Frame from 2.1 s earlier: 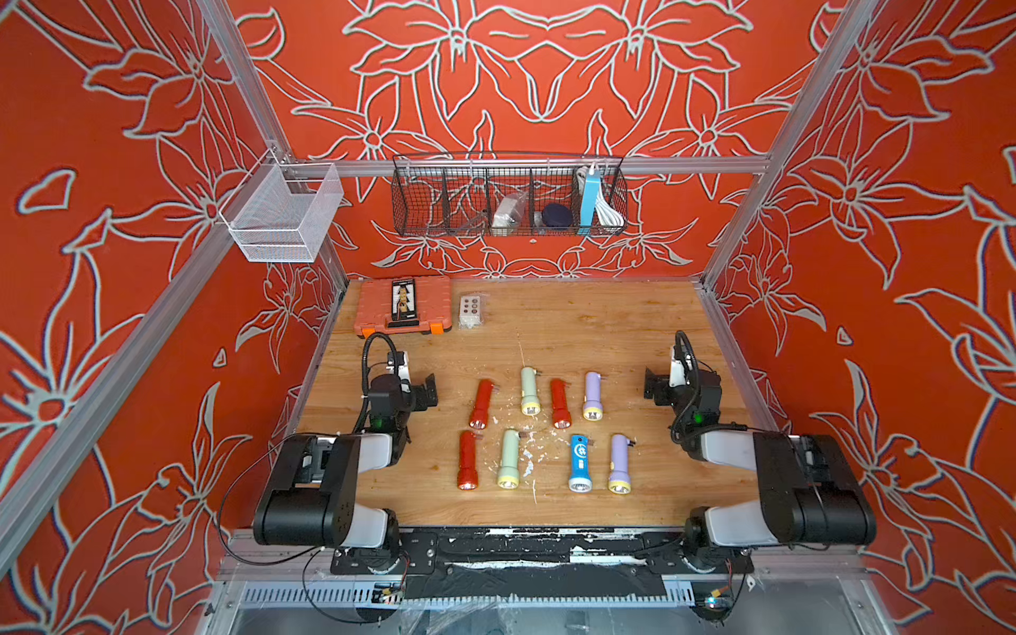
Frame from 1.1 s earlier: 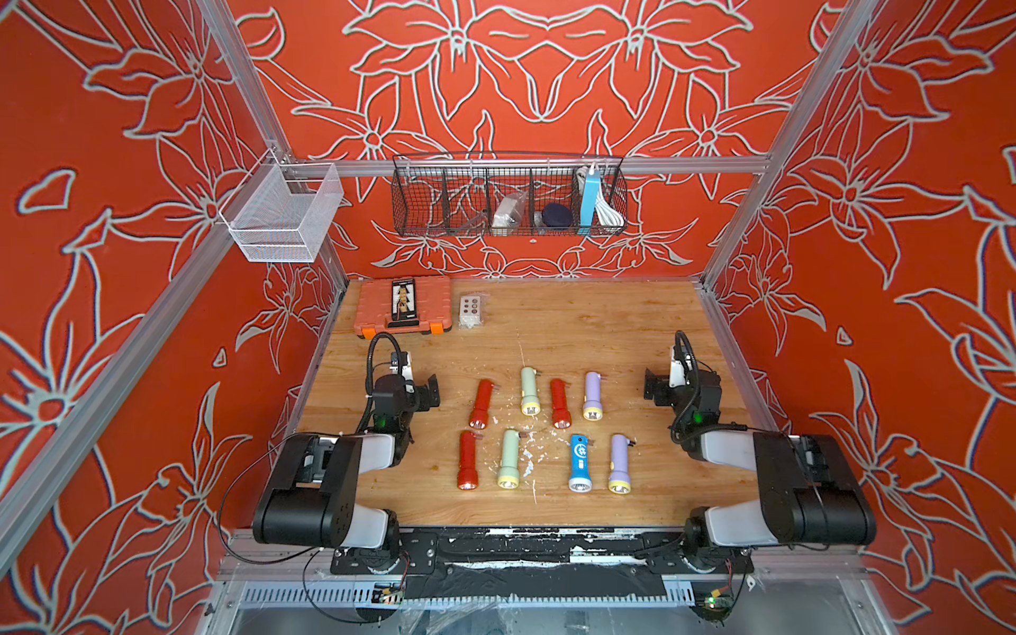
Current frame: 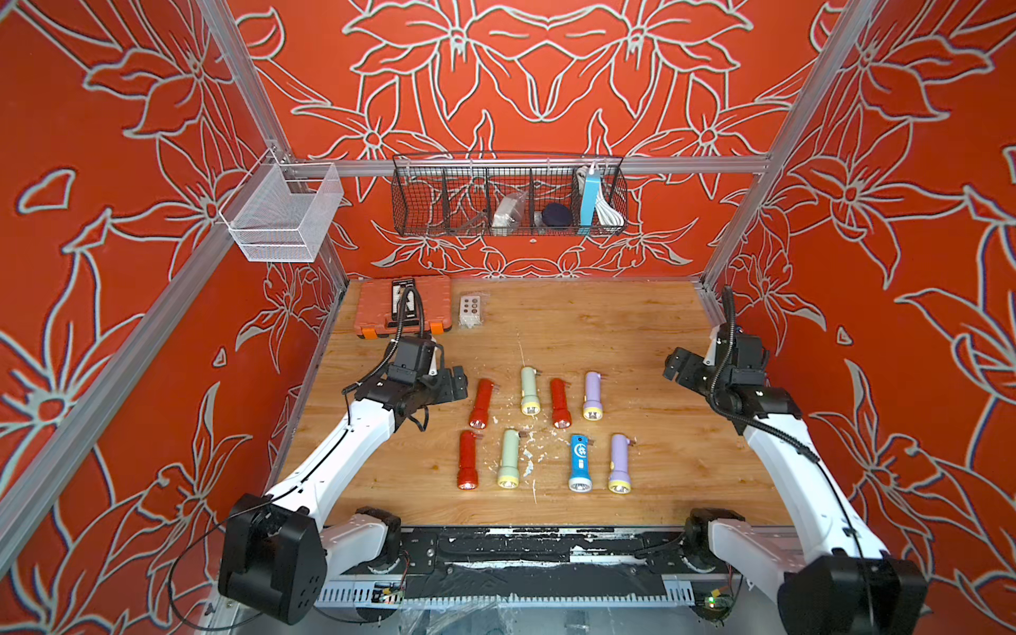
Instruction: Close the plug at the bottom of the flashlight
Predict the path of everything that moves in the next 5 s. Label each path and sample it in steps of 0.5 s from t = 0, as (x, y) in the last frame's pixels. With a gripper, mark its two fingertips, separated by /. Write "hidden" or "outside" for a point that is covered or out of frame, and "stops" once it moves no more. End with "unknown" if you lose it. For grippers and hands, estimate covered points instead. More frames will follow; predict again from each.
red flashlight: (481, 403) (481, 403) (481, 403) (481, 403) (486, 389) (500, 354) (502, 360) (510, 374) (513, 383) stops
robot's left gripper: (430, 388)/(466, 381) (460, 391)/(492, 391) (473, 401)/(500, 405) (476, 403)/(491, 405) (477, 393)/(489, 396) (503, 351)/(515, 356) (508, 352)/(516, 362) (519, 366)/(523, 381) (522, 375)/(524, 390) (523, 382)/(524, 397) (525, 383)/(525, 398)
robot's right gripper: (668, 359)/(707, 377) (655, 370)/(696, 382) (651, 372)/(692, 383) (648, 374)/(688, 385) (641, 369)/(681, 378) (597, 319)/(629, 320) (562, 327)/(575, 314) (555, 336)/(558, 315) (539, 355)/(537, 335) (527, 369)/(525, 349) (526, 369)/(524, 353)

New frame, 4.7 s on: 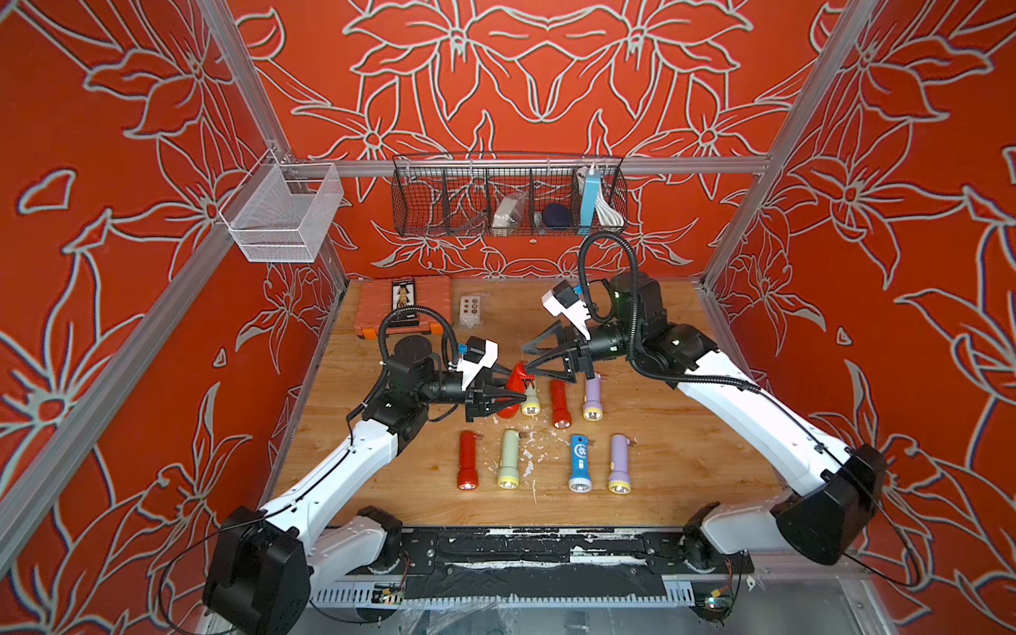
robot's right gripper: (527, 370)/(524, 351) (526, 369)/(524, 354) (525, 371)/(522, 356) (527, 367)/(525, 349) (531, 378)/(529, 356) (525, 377)/(523, 357) (525, 377)/(523, 362) (523, 376)/(522, 366) (521, 375)/(520, 371) (516, 379)/(514, 371) (518, 376)/(515, 363)

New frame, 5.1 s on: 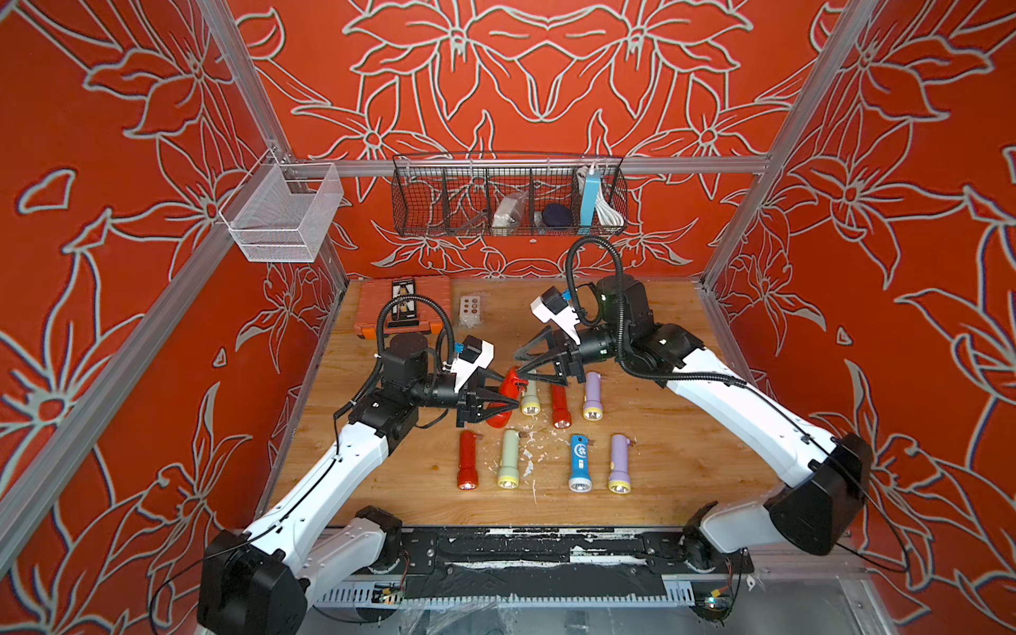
robot's right gripper: (519, 374)/(516, 357) (526, 378)/(521, 351) (524, 379)/(518, 354) (520, 377)/(517, 352) (525, 378)/(525, 350) (528, 382)/(527, 352) (526, 383)/(525, 359) (522, 378)/(521, 368) (520, 374)/(520, 372) (519, 336)/(520, 335) (537, 344)/(550, 334)

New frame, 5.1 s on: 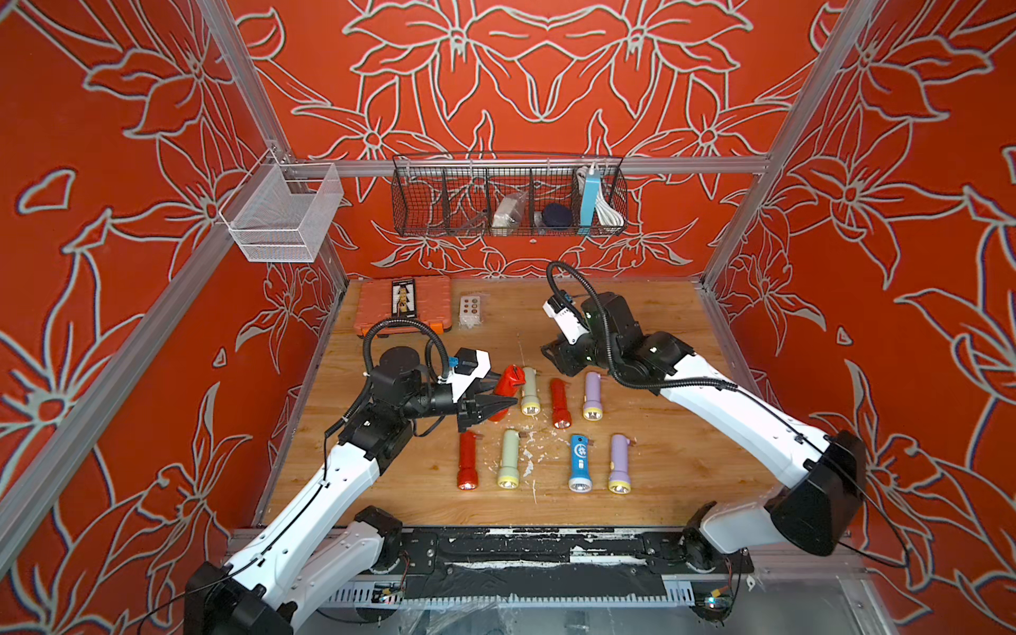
red flashlight: (503, 394) (478, 371) (461, 363) (456, 380) (451, 384) (452, 386) (452, 386) (452, 386) (452, 386) hidden hidden
robot's left gripper: (512, 384)/(516, 400) (479, 363)/(490, 370) (457, 362)/(470, 362) (451, 380)/(463, 378) (447, 385)/(459, 383) (442, 382)/(463, 379) (455, 369)/(477, 366) (500, 368)/(522, 368) (518, 378)/(540, 381) (521, 388)/(541, 391) (524, 389)/(536, 391)
robot's right gripper: (542, 351)/(559, 338) (566, 359)/(603, 345) (563, 361)/(600, 349) (564, 364)/(601, 353) (562, 365)/(599, 355) (563, 364)/(600, 354) (569, 374)/(606, 362) (591, 372)/(630, 363) stops

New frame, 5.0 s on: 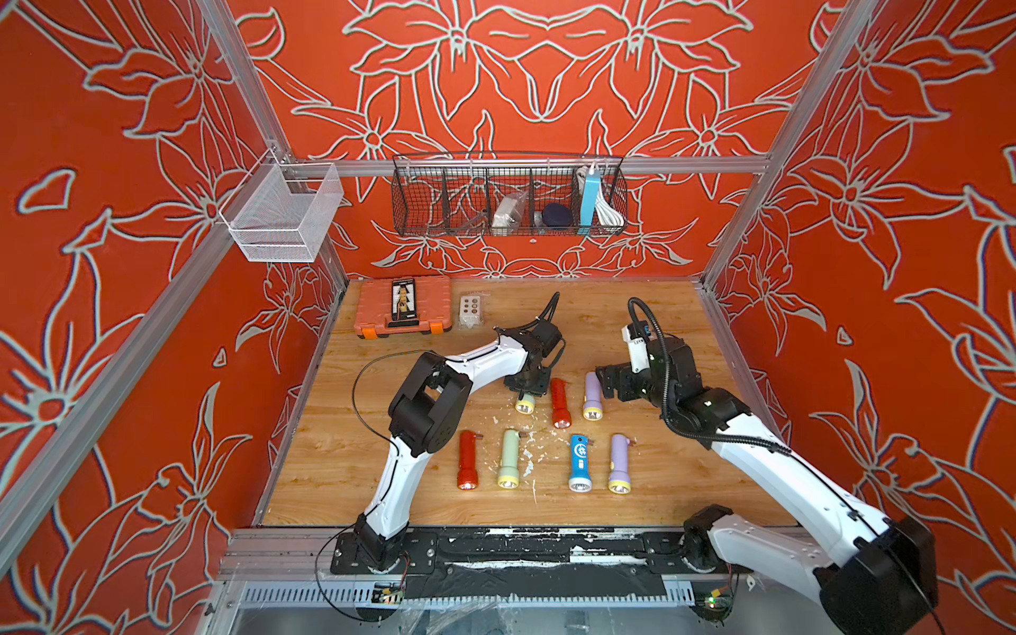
pale green flashlight: (529, 389) (522, 363) (505, 346) (498, 373) (505, 389) (509, 393) (511, 397) (513, 399) stops
robot's left gripper: (524, 388)/(536, 391) (520, 357)/(532, 360) (505, 340)/(518, 345) (501, 364)/(511, 374) (510, 378)/(517, 392) (516, 384)/(521, 399) (519, 388)/(524, 403) (521, 389)/(525, 404) (521, 392)/(525, 407) stops
robot's right gripper: (598, 370)/(636, 363) (590, 360)/(627, 353) (578, 344)/(612, 331) (554, 338)/(573, 317) (544, 360)/(544, 335) (532, 375)/(529, 354) (526, 379)/(522, 361) (524, 382)/(519, 367) (523, 382)/(520, 373) (523, 386)/(520, 376) (527, 398)/(520, 381)

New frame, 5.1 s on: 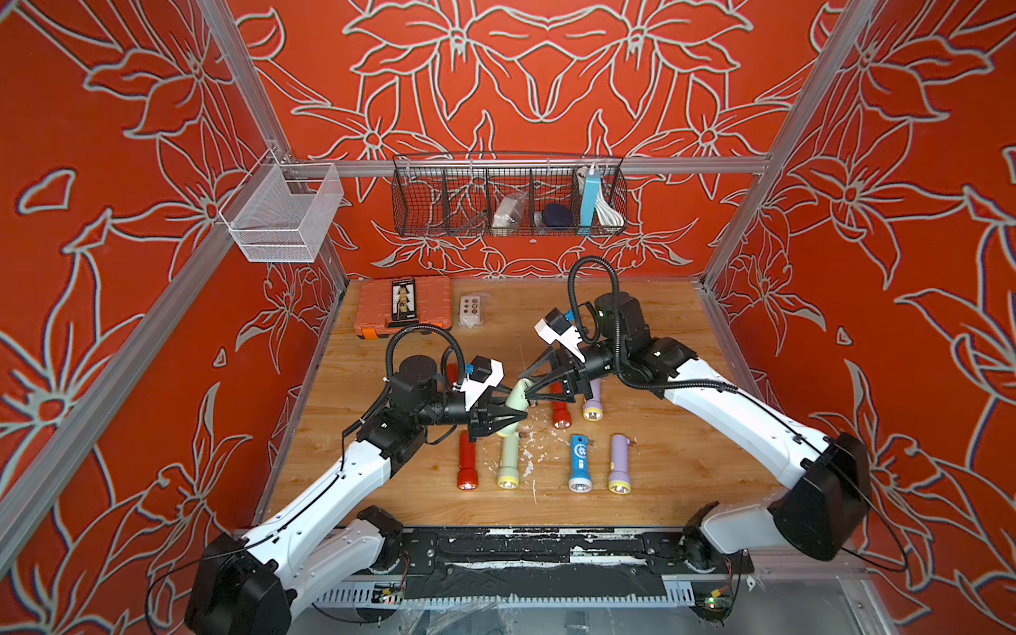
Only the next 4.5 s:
robot's right gripper: (526, 397)/(520, 382) (526, 395)/(520, 374) (530, 392)/(522, 367) (531, 394)/(521, 363) (530, 390)/(521, 366) (530, 395)/(521, 376) (527, 391)/(523, 383) (523, 388)/(523, 387) (513, 365)/(513, 364) (545, 354)/(549, 343)

